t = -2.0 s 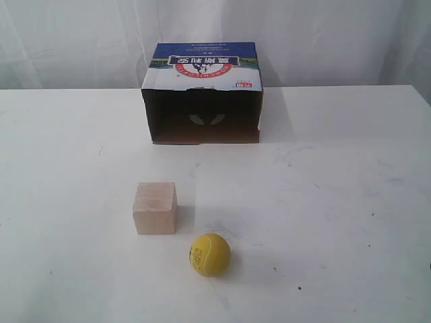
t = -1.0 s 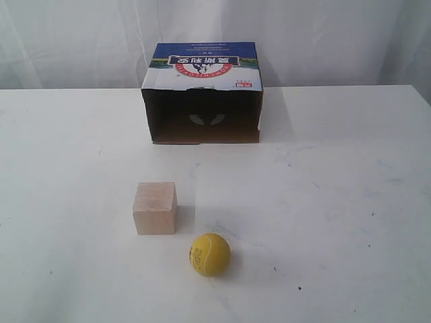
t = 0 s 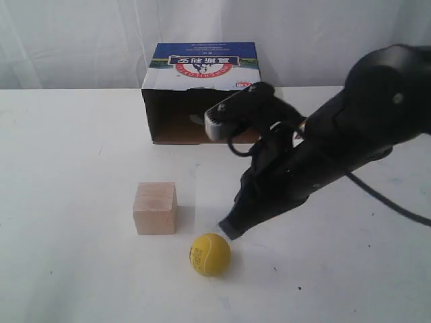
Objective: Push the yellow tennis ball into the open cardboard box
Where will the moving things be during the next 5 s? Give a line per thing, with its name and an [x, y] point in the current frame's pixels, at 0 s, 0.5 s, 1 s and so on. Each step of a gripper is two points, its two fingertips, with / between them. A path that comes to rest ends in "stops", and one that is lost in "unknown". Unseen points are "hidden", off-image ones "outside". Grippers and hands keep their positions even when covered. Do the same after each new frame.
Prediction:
yellow tennis ball: [210, 254] [210, 254] [210, 254] [210, 254] [210, 254] [209, 249] [209, 236] [210, 219] [208, 199] [205, 174] [201, 148]
robot's right gripper: [239, 207]/[239, 207] [207, 245]/[207, 244] [209, 262]/[212, 258] [203, 254]/[206, 250] [206, 261]/[207, 259] [202, 249]/[203, 247] [203, 204]/[205, 202] [209, 199]/[210, 198] [207, 214]/[208, 213] [200, 142]/[201, 141] [214, 118]/[216, 117]

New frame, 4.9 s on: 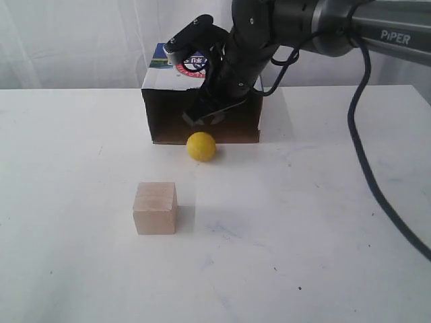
yellow tennis ball: [201, 147] [197, 151] [191, 170] [187, 183] [185, 179] [183, 170] [189, 160] [209, 117] [219, 94] hidden [225, 87]
robot's right gripper: [213, 113]/[214, 112] [200, 131]/[201, 130] [192, 160]/[193, 159] [187, 166]/[189, 165] [191, 148]/[192, 147] [167, 154]/[168, 153] [176, 170]/[177, 169] [188, 88]/[189, 88] [168, 121]/[168, 121] [204, 116]/[204, 116] [274, 168]/[274, 168]

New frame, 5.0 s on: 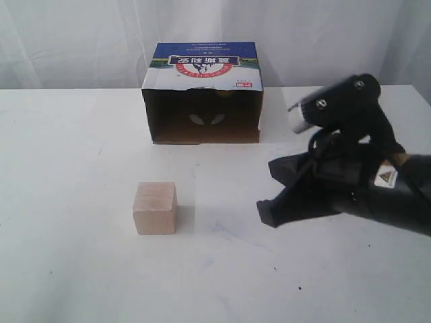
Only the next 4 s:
robot's right gripper: [274, 168]/[274, 168] [313, 214]/[313, 214] [333, 212]/[333, 212] [419, 224]/[419, 224] outside outside outside outside outside

